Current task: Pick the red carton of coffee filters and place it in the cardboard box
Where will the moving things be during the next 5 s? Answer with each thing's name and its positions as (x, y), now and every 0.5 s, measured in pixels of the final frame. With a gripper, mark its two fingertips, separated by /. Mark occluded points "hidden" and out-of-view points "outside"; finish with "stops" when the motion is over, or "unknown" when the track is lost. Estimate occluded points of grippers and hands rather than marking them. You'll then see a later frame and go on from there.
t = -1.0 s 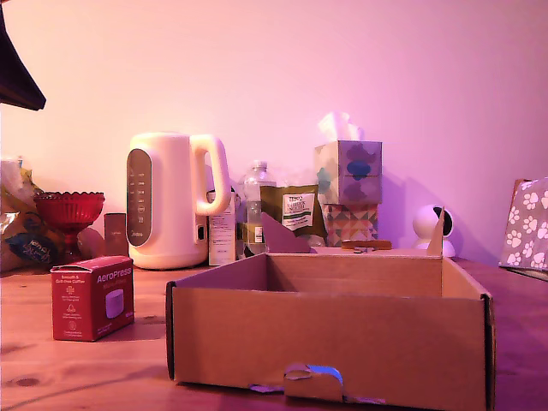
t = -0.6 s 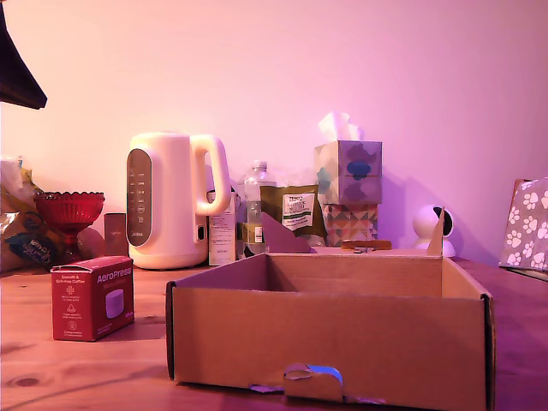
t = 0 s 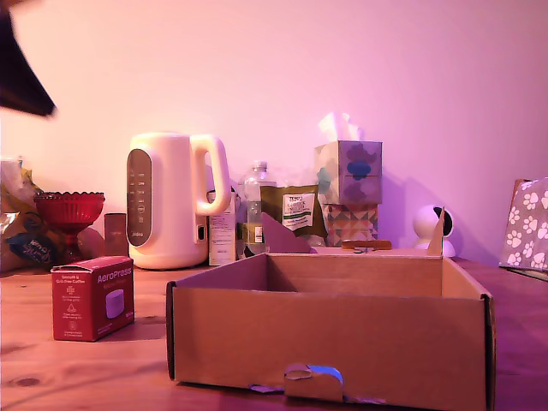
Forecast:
red AeroPress coffee filter carton: (93, 298) (93, 298) (93, 298) (93, 298) (94, 298) (100, 296) (97, 159) (182, 133) (289, 149) (323, 246) (313, 297)
black robot gripper: (54, 113)/(49, 113) (92, 133)/(85, 132) (68, 212)/(50, 211) (103, 214)/(51, 215) (127, 262)/(69, 260) (131, 297)/(88, 290) (129, 162)/(98, 160) (212, 134)/(184, 136) (319, 149)/(290, 153) (351, 251)/(319, 249) (349, 263)/(295, 260)

